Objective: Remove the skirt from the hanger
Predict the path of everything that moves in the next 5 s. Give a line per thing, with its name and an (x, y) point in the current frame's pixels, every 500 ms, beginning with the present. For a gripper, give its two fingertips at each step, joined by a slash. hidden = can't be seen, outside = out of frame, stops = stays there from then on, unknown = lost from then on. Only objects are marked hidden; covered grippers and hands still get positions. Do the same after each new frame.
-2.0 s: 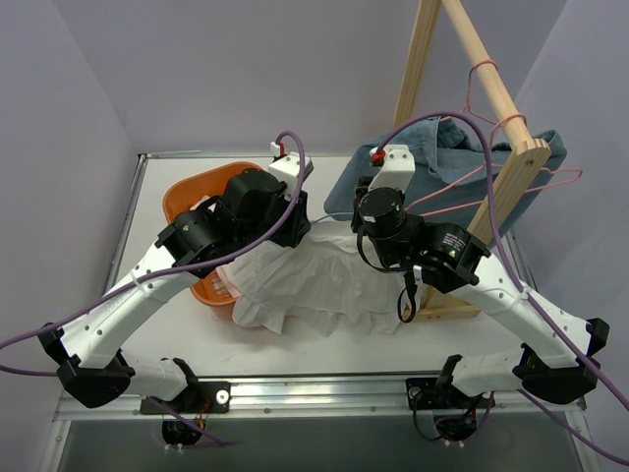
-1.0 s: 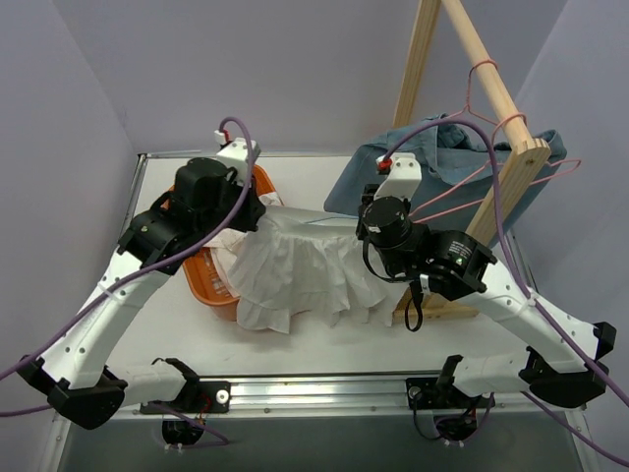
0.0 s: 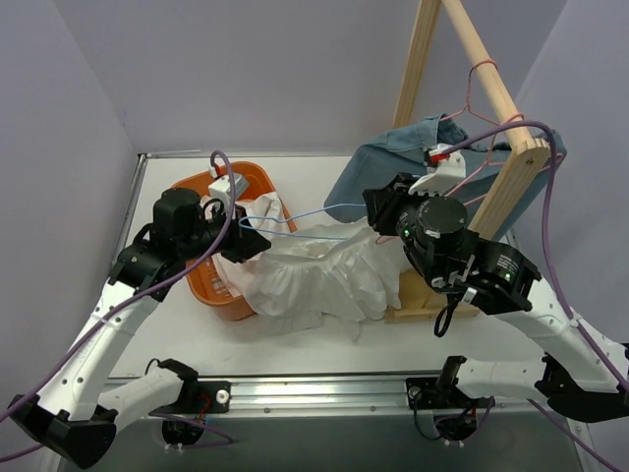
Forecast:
white ruffled skirt: (322, 274) (326, 278) (238, 221) (196, 199) (233, 198) (245, 222) stops
blue wire hanger: (334, 219) (331, 202) (358, 207) (349, 213) (342, 219) (348, 224) (345, 230) (337, 239) (339, 254) (341, 244) (339, 224)
robot's left gripper: (270, 244)/(270, 244) (272, 229)/(272, 229) (188, 115)/(188, 115) (161, 69)/(161, 69) (200, 86)/(200, 86) (212, 181)/(212, 181) (239, 228)/(239, 228) (209, 221)/(235, 209) (227, 156)/(243, 177) (279, 214)/(279, 251) (271, 237)/(284, 268)
robot's right gripper: (368, 190)/(371, 190) (371, 173)/(374, 173) (398, 177)/(400, 177) (385, 182)/(387, 182) (378, 188)/(380, 188) (383, 196)/(385, 196) (380, 199)/(382, 199) (361, 205)/(364, 205) (359, 217)/(362, 217) (361, 209)/(364, 209) (361, 205)/(364, 205)

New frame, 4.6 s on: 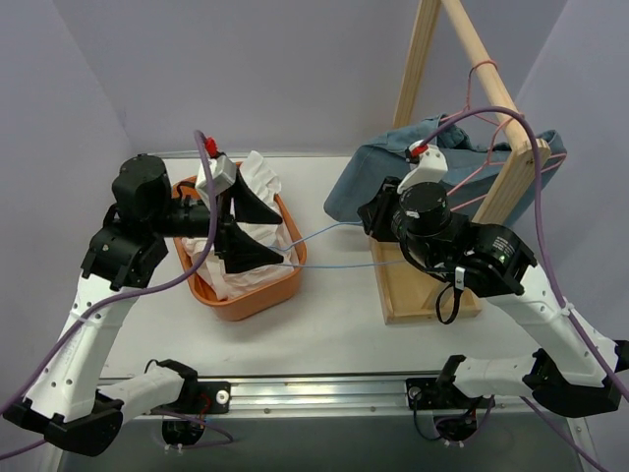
blue wire hanger: (341, 243) (338, 220) (336, 196) (377, 168) (436, 132) (461, 133) (462, 149) (466, 153) stops
robot's left gripper: (283, 220)/(284, 257) (272, 242)/(280, 260) (271, 237)/(271, 237) (302, 212)/(302, 212) (355, 168)/(355, 168) (393, 173)/(393, 174) (372, 189)/(381, 205) (305, 146)/(325, 167) (329, 113)/(345, 129) (374, 130)/(384, 154) (378, 129)/(391, 150)
robot's right gripper: (361, 208)/(364, 208) (360, 205)/(363, 206) (360, 202)/(393, 204) (436, 163)/(436, 163) (455, 164)/(455, 164) (497, 167)/(497, 167) (493, 175)/(493, 175) (486, 177)/(486, 177) (459, 180)/(459, 180) (464, 181)/(464, 181) (474, 185)/(474, 185)

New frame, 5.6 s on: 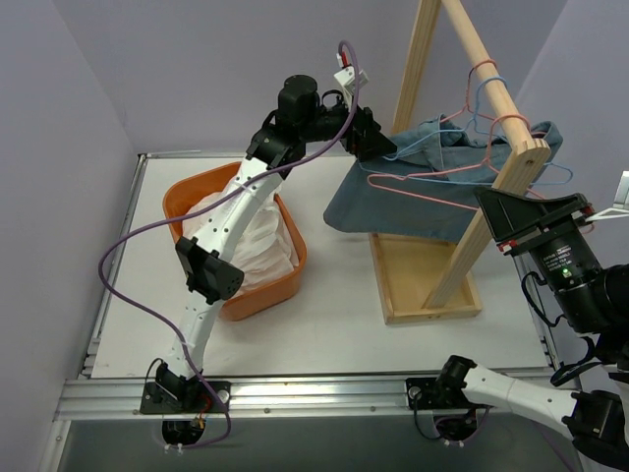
blue wire hanger: (466, 154) (467, 153) (465, 153) (468, 158) (474, 165) (479, 173) (483, 181) (475, 183) (470, 185) (469, 180) (472, 179)
blue denim skirt: (438, 184) (445, 183) (431, 177) (411, 168) (387, 168) (359, 173) (324, 185) (307, 213) (296, 232) (297, 237) (294, 249)
pink wire hanger: (465, 130) (468, 130) (459, 120) (449, 110) (427, 111) (394, 116) (364, 126) (354, 152) (348, 170) (349, 177) (347, 191)
pink wire hanger: (482, 184) (480, 184) (479, 183) (478, 184) (479, 185) (480, 188) (481, 191) (478, 195) (474, 196) (476, 188) (475, 184)
robot's left gripper: (381, 127)/(397, 147) (393, 142)/(403, 155) (398, 156)/(399, 157) (374, 117)/(374, 118) (369, 106)/(369, 107) (329, 104)/(329, 105) (288, 147)/(288, 148) (277, 177)/(277, 178) (274, 179)/(275, 180) (275, 188)/(275, 189) (272, 184)/(275, 190)
robot's right gripper: (475, 185)/(475, 185) (475, 185)/(475, 185) (475, 185)/(475, 185) (479, 184)/(479, 184) (474, 183)/(474, 183) (461, 183)/(461, 183) (364, 156)/(374, 156) (330, 147)/(344, 147) (344, 137)/(362, 138) (343, 142)/(355, 143) (341, 152)/(342, 152)

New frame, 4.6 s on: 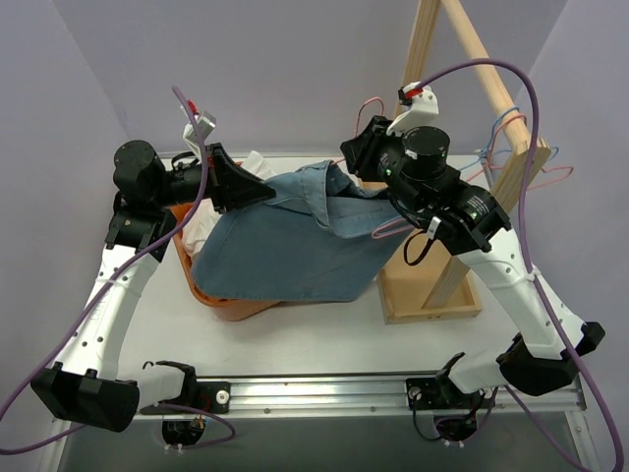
blue denim skirt: (297, 238) (293, 252) (295, 259) (296, 261) (297, 262) (298, 264) (300, 265) (296, 261) stops
pink wire hanger: (349, 179) (347, 194) (341, 206) (341, 208) (341, 210) (342, 212) (345, 215) (339, 224) (342, 232) stops
robot's left gripper: (275, 188)/(275, 189) (270, 184)/(273, 192) (293, 180)/(305, 210) (283, 186)/(313, 207) (288, 190)/(322, 210) (295, 192)/(330, 210) (301, 195)/(315, 204) (314, 184)/(324, 190) (311, 177)/(317, 181) (271, 179)/(277, 181) (248, 192)/(254, 194)
robot's right gripper: (343, 143)/(348, 143) (341, 157)/(343, 157) (338, 174)/(339, 175) (336, 175)/(337, 175) (338, 178)/(339, 178) (340, 181)/(341, 181) (346, 184)/(347, 184) (338, 197)/(340, 197) (339, 205)/(340, 204) (371, 209)/(372, 208) (366, 205)/(367, 205)

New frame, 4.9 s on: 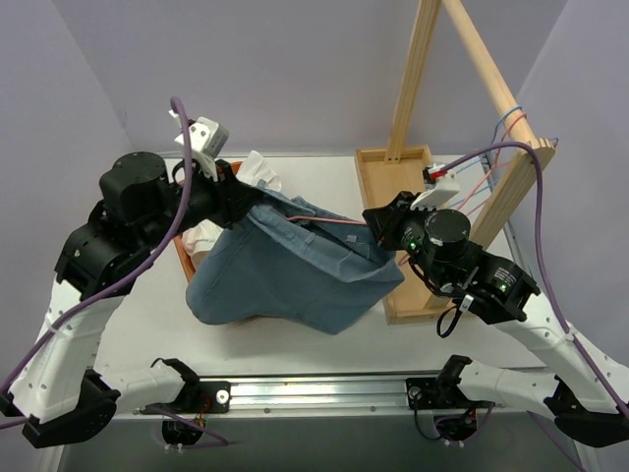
white ruffled skirt: (242, 225) (242, 225) (242, 225) (242, 225) hidden (240, 236) stops
blue denim skirt: (293, 263) (296, 260) (297, 258) (283, 256) (251, 223) (230, 199) (214, 187) (218, 188) (244, 210) (247, 226) (251, 236)
pink wire hanger: (344, 235) (347, 230) (346, 221) (325, 195) (336, 194) (345, 201) (348, 208) (355, 215) (364, 220) (361, 223) (362, 227)
robot's left gripper: (255, 189)/(261, 192) (243, 189)/(249, 191) (241, 185)/(247, 187) (258, 173)/(262, 174) (211, 118)/(216, 119) (147, 63)/(154, 64) (132, 56)/(140, 57) (215, 79)/(220, 81) (222, 140)/(224, 139) (227, 188)/(231, 188) (247, 233)/(251, 233)
robot's right gripper: (367, 210)/(369, 210) (373, 206)/(374, 206) (386, 206)/(387, 206) (363, 162)/(364, 162) (377, 161)/(377, 160) (400, 170)/(401, 170) (369, 174)/(369, 174) (398, 185)/(399, 185) (400, 191)/(400, 191) (396, 195)/(397, 195) (396, 197)/(397, 197)

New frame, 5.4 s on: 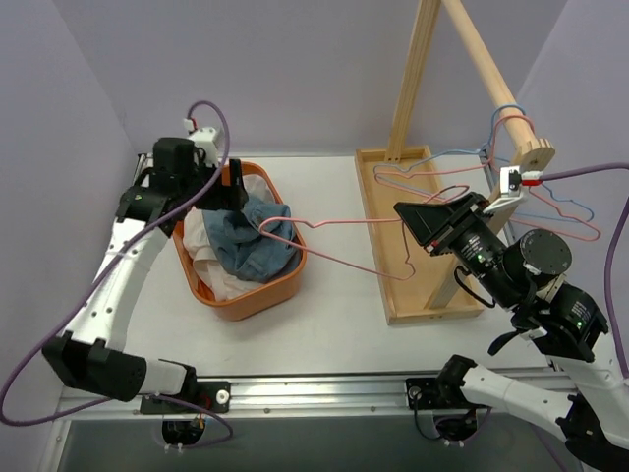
pink wire hanger: (364, 232) (362, 240) (364, 245) (361, 240) (359, 245) (359, 240) (388, 193) (407, 161) (398, 153) (407, 155) (448, 159)
robot's left gripper: (214, 195)/(248, 198) (221, 145)/(249, 169) (277, 200)/(268, 243) (280, 212)/(270, 255) (282, 217)/(282, 218) (278, 222)/(278, 223) (290, 175)/(290, 175) (301, 143)/(301, 144) (298, 142)/(298, 143) (307, 136)/(307, 136) (355, 134)/(355, 134)
robot's right gripper: (396, 203)/(397, 203) (388, 209)/(390, 209) (384, 215)/(385, 215) (380, 208)/(382, 208) (367, 204)/(388, 206) (452, 203)/(463, 200) (508, 218)/(508, 218) (530, 224)/(530, 224) (526, 226)/(526, 226) (522, 230)/(522, 230) (522, 230)/(522, 230)

